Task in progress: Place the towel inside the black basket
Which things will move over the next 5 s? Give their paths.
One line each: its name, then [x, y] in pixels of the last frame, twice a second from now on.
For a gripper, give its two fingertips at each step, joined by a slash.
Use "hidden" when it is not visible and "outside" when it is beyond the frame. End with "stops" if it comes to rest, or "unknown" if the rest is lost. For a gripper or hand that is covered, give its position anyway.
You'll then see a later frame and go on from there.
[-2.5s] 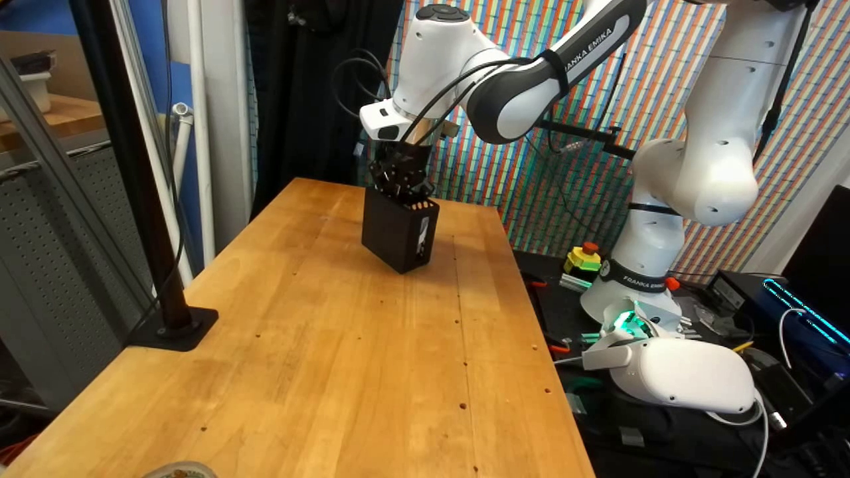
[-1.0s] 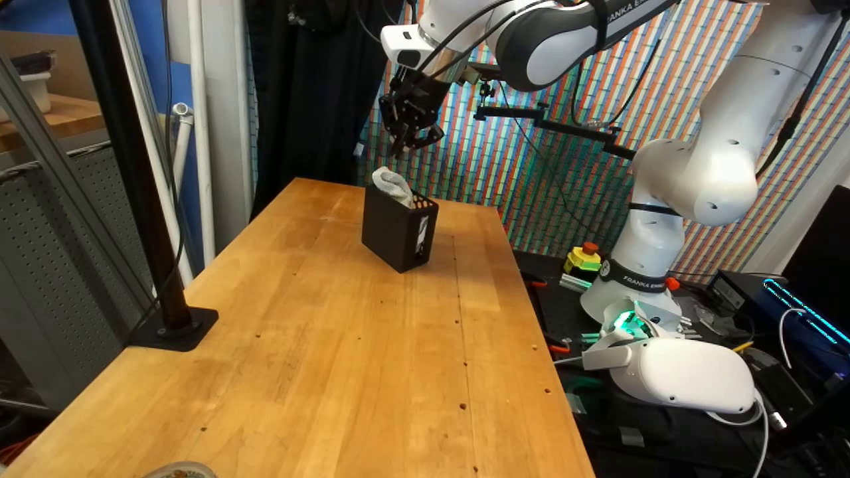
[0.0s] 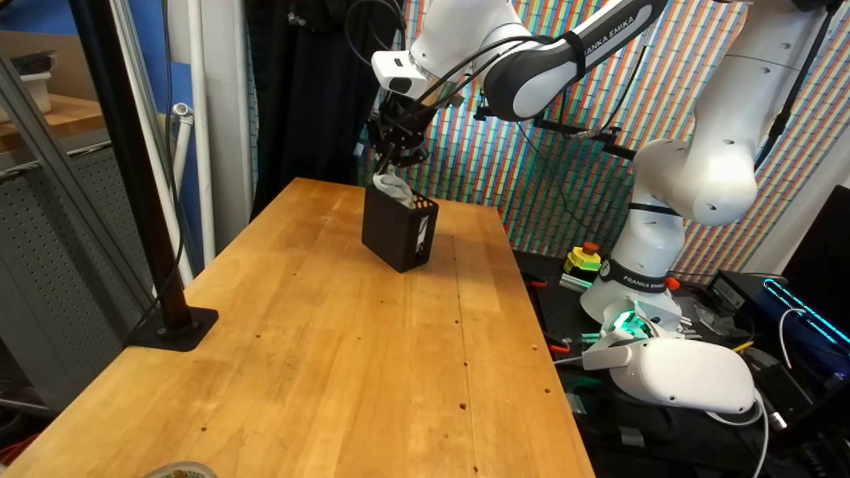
white towel: [398, 206] [399, 208] [400, 208] [400, 213] [401, 219] [400, 225] [399, 229] [396, 228] [395, 225] [393, 221] [391, 216]
gripper: [377, 170]/[381, 173] [385, 181]/[390, 184] [391, 186]/[396, 189] [397, 194]/[401, 197] [399, 212]/[404, 214] [398, 221]/[402, 223] [392, 225]/[397, 227] [391, 226]/[396, 228] [392, 228]/[396, 230] [389, 222]/[394, 224] [384, 191]/[388, 194]

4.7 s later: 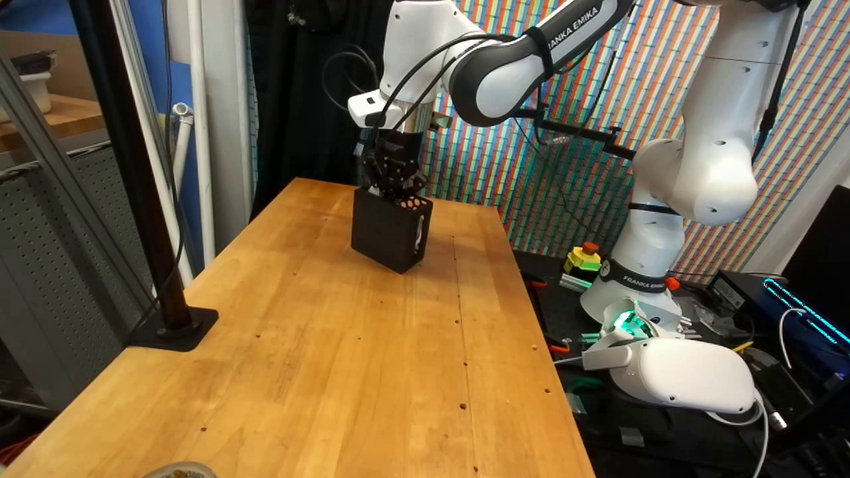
gripper: [386, 207]/[391, 209] [382, 182]/[387, 185] [371, 174]/[375, 176] [368, 179]/[373, 182] [373, 185]/[377, 188] [383, 200]/[388, 203] [387, 204]/[392, 207] [390, 222]/[395, 224] [386, 223]/[390, 225] [382, 225]/[388, 227] [378, 232]/[384, 233]

